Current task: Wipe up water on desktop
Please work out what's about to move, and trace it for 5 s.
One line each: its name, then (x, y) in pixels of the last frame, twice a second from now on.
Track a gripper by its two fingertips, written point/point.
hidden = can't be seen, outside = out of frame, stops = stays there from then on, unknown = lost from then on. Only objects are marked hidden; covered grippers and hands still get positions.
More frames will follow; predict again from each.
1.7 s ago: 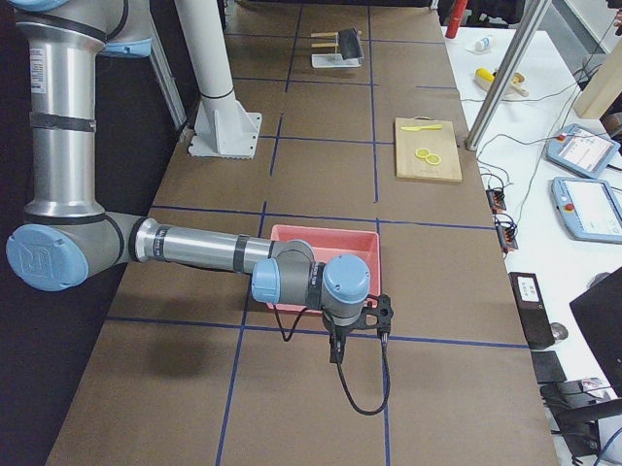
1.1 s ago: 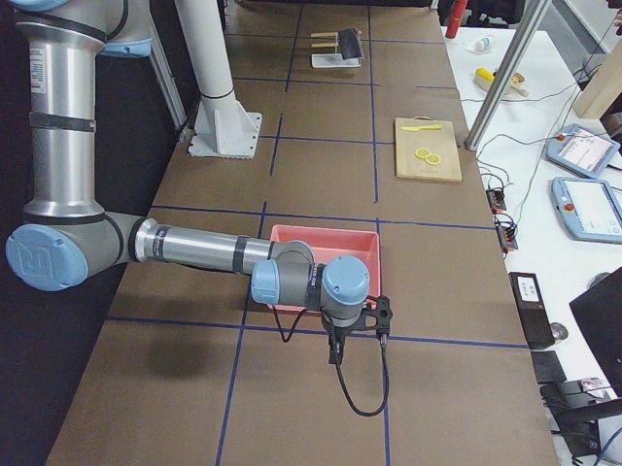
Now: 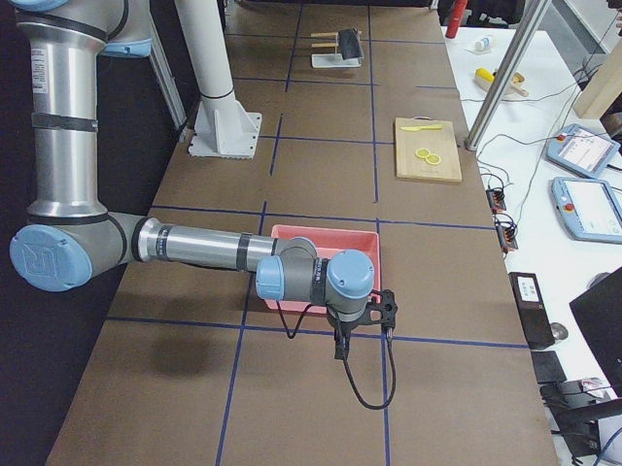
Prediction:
robot's left gripper: outside outside outside (345, 1)/(347, 5) (344, 16)/(346, 21) (342, 22)/(344, 28) (342, 25)/(344, 31) (345, 27)/(346, 33) stops
robot's right gripper: (342, 314)/(341, 350) (349, 308)/(349, 344) (352, 303)/(353, 339) stops

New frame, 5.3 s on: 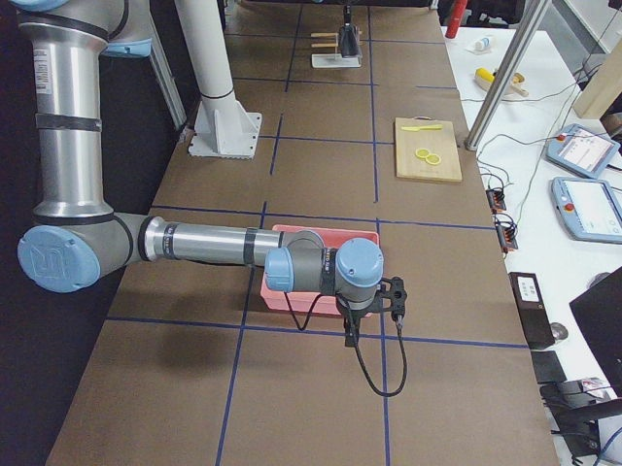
grey and pink cloth: (349, 42) (353, 35) (359, 27) (365, 19) (367, 28) (366, 50) (366, 71) (359, 86) (345, 93) (337, 97) (329, 99)
robot's left gripper: (346, 31)/(346, 32) (350, 21)/(350, 21) (355, 4)/(356, 4) outside (357, 14)/(358, 14) (350, 45)/(350, 45) (355, 64)/(355, 64) (357, 72)/(357, 72) (341, 83)/(341, 83) (330, 90)/(330, 90) (323, 93)/(323, 93)
robot's right gripper: (351, 302)/(350, 337) (352, 299)/(352, 335) (358, 290)/(360, 325) (372, 245)/(377, 278) (380, 182)/(390, 208) (369, 142)/(383, 165) (348, 118)/(364, 136) (334, 100)/(350, 116) (329, 95)/(345, 111) stops

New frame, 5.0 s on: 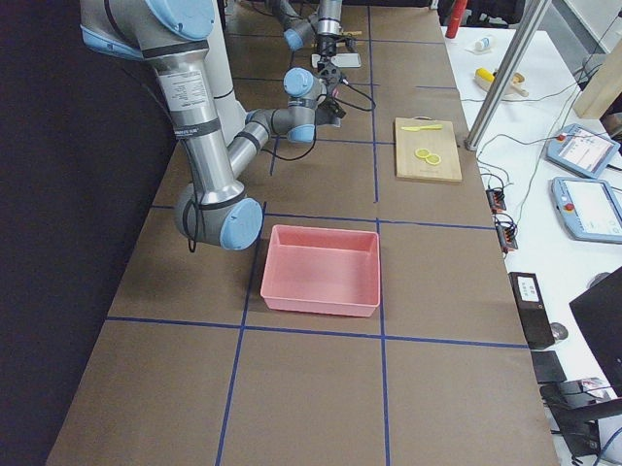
grey and pink cloth: (329, 99) (327, 100) (326, 100) (326, 100) (326, 100) (325, 104) (325, 120) (323, 128) (320, 133) (333, 150) (332, 162)
robot's left gripper: (323, 93)/(323, 93) (322, 93)/(322, 93) (322, 94)/(322, 93) (322, 94)/(322, 93) (322, 94)/(322, 93) (322, 94)/(322, 93) (324, 93)/(320, 90) (327, 89)/(322, 86) (341, 70)/(338, 66) (367, 39)/(367, 36) (385, 14)/(384, 15)
robot's right gripper: (326, 96)/(342, 112) (319, 100)/(334, 116) (317, 101)/(332, 116) (320, 103)/(331, 114) (325, 109)/(325, 109) (325, 109)/(325, 109) (325, 109)/(325, 109) (323, 109)/(324, 109) (322, 119)/(323, 120) (336, 134)/(336, 135) (339, 139)/(340, 140)

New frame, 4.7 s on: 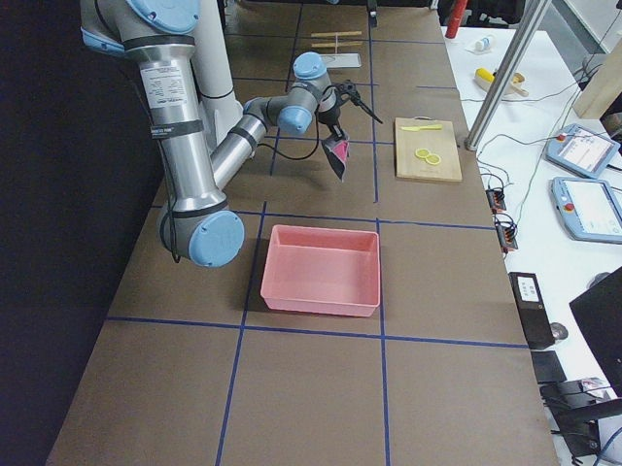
grey and pink cloth: (337, 156) (329, 165) (320, 174) (315, 182) (326, 190) (346, 200) (355, 203) (339, 189) (322, 176) (312, 167) (327, 175)
robot's left gripper: (375, 29)/(376, 26) (386, 6)/(384, 11) outside/(375, 4) outside outside outside outside outside outside outside outside
robot's right gripper: (339, 138)/(339, 139) (337, 143)/(337, 144) (321, 157)/(321, 157) (319, 169)/(320, 169) (343, 186)/(343, 187) (374, 205)/(374, 205) (366, 194)/(366, 195) (335, 181)/(335, 181) (305, 154)/(305, 155) (290, 148)/(290, 149) (323, 169)/(323, 169)

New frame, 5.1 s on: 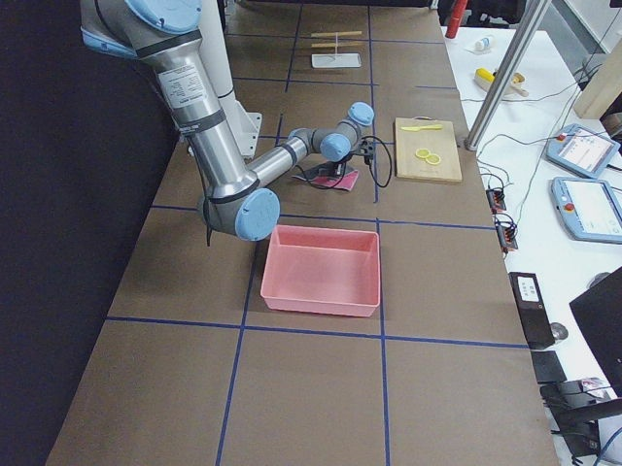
grey and pink cloth: (330, 177) (348, 183) (365, 189) (369, 191) (372, 192) (353, 223) (326, 264) (311, 286) (311, 286) hidden hidden
robot's left gripper: outside outside outside outside outside outside outside stops
robot's right gripper: (330, 173)/(330, 174) (353, 179)/(353, 180) (371, 170)/(370, 171) (386, 151)/(386, 151) (379, 159)/(379, 159) (327, 221)/(327, 222) (311, 248)/(311, 252) (323, 225)/(325, 249) (327, 237)/(330, 269) (322, 288)/(326, 324) (327, 304)/(329, 341)

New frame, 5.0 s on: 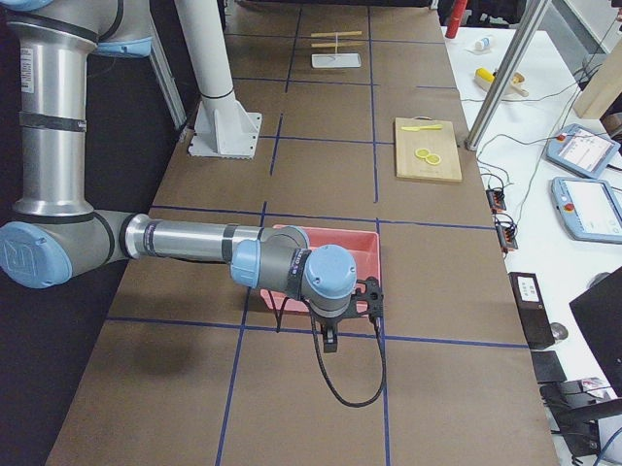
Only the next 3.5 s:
robot's right gripper: (326, 303)/(329, 341) (339, 306)/(339, 343) (349, 302)/(349, 338) stops

